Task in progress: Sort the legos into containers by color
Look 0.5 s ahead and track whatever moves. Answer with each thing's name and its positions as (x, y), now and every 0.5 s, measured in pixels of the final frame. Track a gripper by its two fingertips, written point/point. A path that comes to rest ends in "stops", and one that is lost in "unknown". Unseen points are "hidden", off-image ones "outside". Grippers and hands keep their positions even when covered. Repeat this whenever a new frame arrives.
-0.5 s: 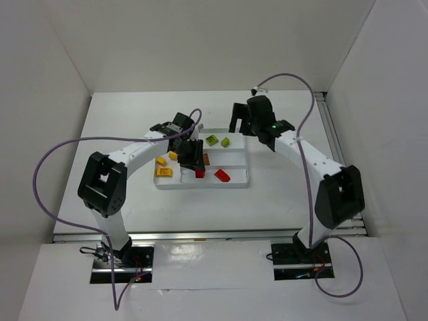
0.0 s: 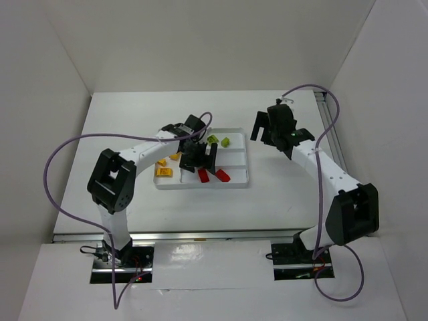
robot's left gripper: (194, 171)/(213, 172) (163, 125)/(187, 126)
robot's right gripper: (255, 135)/(277, 140) (280, 132)/(302, 141)

